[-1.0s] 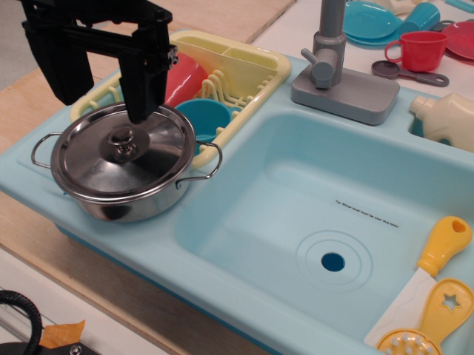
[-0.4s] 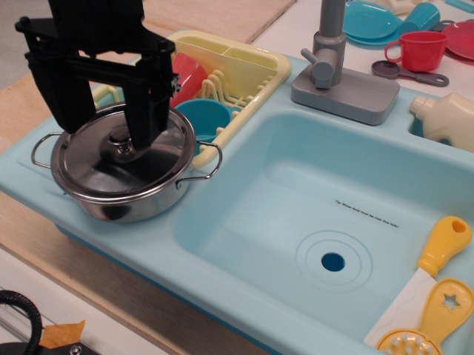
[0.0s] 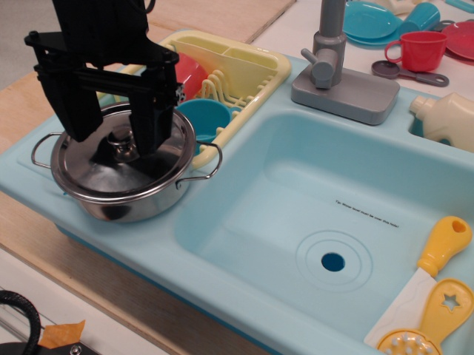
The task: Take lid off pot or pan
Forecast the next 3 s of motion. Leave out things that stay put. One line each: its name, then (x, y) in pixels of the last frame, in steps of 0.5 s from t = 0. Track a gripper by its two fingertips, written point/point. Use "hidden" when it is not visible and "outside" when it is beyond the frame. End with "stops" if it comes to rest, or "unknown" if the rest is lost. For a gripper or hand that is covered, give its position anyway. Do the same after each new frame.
round steel pot lid: (123, 152) (123, 152) (124, 152) (160, 127) (269, 150) (301, 182) (299, 192)
black robot gripper: (87, 137)/(152, 149) (100, 142)/(139, 151) (108, 147)/(132, 152) (144, 125)/(172, 130) (250, 149)/(280, 154) (283, 181)/(311, 185) (283, 189)/(307, 194)

